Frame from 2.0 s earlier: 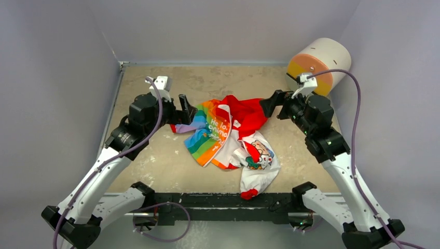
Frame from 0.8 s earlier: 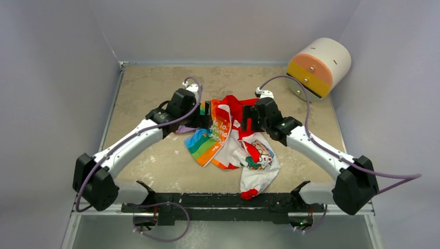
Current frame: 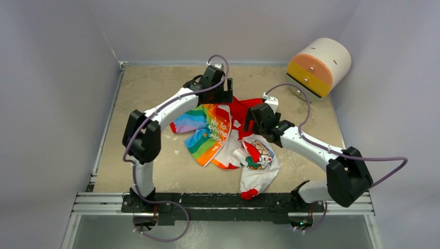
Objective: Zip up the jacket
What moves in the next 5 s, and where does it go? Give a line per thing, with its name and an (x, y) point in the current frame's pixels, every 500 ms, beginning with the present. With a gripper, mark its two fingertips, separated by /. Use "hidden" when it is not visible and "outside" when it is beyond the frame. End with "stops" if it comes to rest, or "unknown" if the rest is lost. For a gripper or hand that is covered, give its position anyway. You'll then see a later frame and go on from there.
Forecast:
rainbow, red and white jacket: (233, 140) (233, 140) (233, 138) (231, 138) (225, 131) (224, 100) (225, 110) (224, 125) (223, 123) (223, 113) (223, 113)
robot's left gripper: (215, 101)/(232, 100) (223, 106)/(224, 106) (218, 102)/(219, 102) (215, 105)/(216, 105) (212, 95)/(213, 95) (193, 75)/(194, 75) (190, 75)/(191, 75) (203, 91)/(204, 91) (208, 82)/(210, 82) (198, 77)/(213, 76) (197, 105)/(212, 105)
robot's right gripper: (247, 125)/(266, 128) (249, 125)/(267, 129) (241, 128)/(258, 132) (242, 130)/(245, 131) (246, 111)/(246, 111) (266, 81)/(266, 81) (275, 76)/(275, 76) (255, 94)/(255, 94) (254, 78)/(254, 78) (243, 75)/(256, 77) (248, 105)/(262, 107)

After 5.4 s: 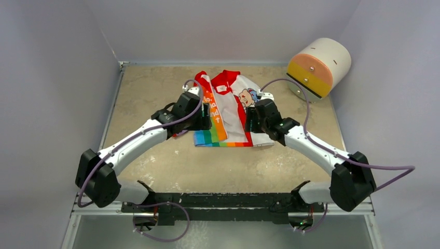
robot's left gripper: (197, 125)/(211, 124) (191, 125)/(205, 125) (187, 127)/(201, 128) (185, 128)/(200, 129) (185, 128)/(200, 129) (186, 128)/(200, 129) (188, 128)/(202, 129) (188, 128)/(202, 130) (185, 131)/(199, 132) (183, 133)/(198, 136) (184, 135)/(198, 138)
robot's right gripper: (245, 125)/(259, 125) (243, 138)/(256, 136) (249, 141)/(256, 140) (252, 138)/(252, 138) (236, 137)/(236, 137) (238, 161)/(238, 161) (245, 156)/(252, 157) (243, 152)/(250, 152) (228, 153)/(236, 152) (234, 161)/(242, 161) (238, 161)/(246, 160)

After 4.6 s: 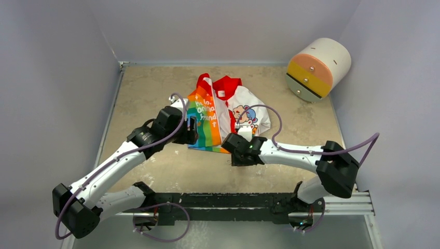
robot's left gripper: (183, 134)/(198, 136) (184, 135)/(198, 138) (184, 136)/(198, 139) (185, 136)/(199, 138) (185, 137)/(199, 139) (192, 137)/(205, 137) (206, 137)/(216, 137) (218, 133)/(225, 132) (219, 128)/(225, 128) (216, 127)/(223, 128) (212, 122)/(219, 124)
robot's right gripper: (236, 161)/(244, 161) (239, 161)/(246, 161) (237, 161)/(245, 160) (236, 161)/(242, 160) (235, 160)/(235, 160) (233, 150)/(233, 150) (233, 141)/(233, 141) (234, 139)/(234, 139) (243, 128)/(243, 128) (239, 124)/(239, 124) (247, 108)/(247, 108)

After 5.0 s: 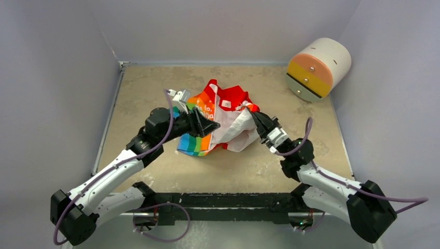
rainbow, red and white jacket: (214, 120) (214, 123) (215, 123) (215, 125) stops
robot's left gripper: (212, 122)/(219, 124) (211, 124)/(218, 126) (214, 123)/(221, 125) (213, 130)/(220, 131) (219, 139)/(226, 138) (236, 147)/(240, 146) (242, 153)/(244, 151) stops
robot's right gripper: (247, 107)/(247, 107) (240, 122)/(240, 122) (237, 127)/(237, 127) (237, 135)/(237, 135) (241, 144)/(241, 144) (241, 151)/(241, 151) (242, 154)/(242, 154) stops

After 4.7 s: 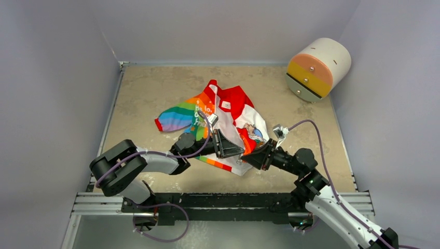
robot's left gripper: (244, 150)/(244, 150) (244, 150)/(244, 150) (234, 141)/(239, 140) (207, 146)/(217, 146) (204, 146)/(213, 148) (205, 146)/(214, 148) (205, 148)/(210, 149) (207, 149)/(208, 149) (206, 148)/(207, 148) (202, 161)/(202, 162) (203, 172)/(203, 172)
robot's right gripper: (241, 157)/(242, 155) (241, 156)/(241, 156) (244, 154)/(244, 154) (248, 148)/(248, 148) (250, 148)/(250, 148) (251, 148)/(251, 148) (251, 148)/(251, 148) (251, 148)/(251, 148) (250, 148)/(250, 148) (241, 147)/(241, 147) (238, 146)/(238, 146)

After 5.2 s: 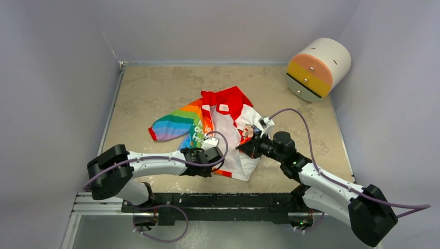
robot's left gripper: (206, 171)/(206, 171) (222, 158)/(223, 159) (215, 168)/(216, 168) (210, 165)/(216, 167) (207, 169)/(214, 171) (206, 171)/(212, 173) (206, 170)/(214, 173) (208, 169)/(214, 171) (212, 168)/(213, 168) (208, 162)/(209, 162) (211, 148)/(212, 148)
robot's right gripper: (238, 146)/(238, 146) (246, 145)/(246, 145) (248, 147)/(248, 147) (248, 147)/(248, 147) (248, 147)/(248, 147) (248, 146)/(248, 146) (248, 147)/(248, 147) (248, 147)/(248, 147) (248, 147)/(248, 147) (248, 146)/(248, 146) (239, 146)/(239, 146)

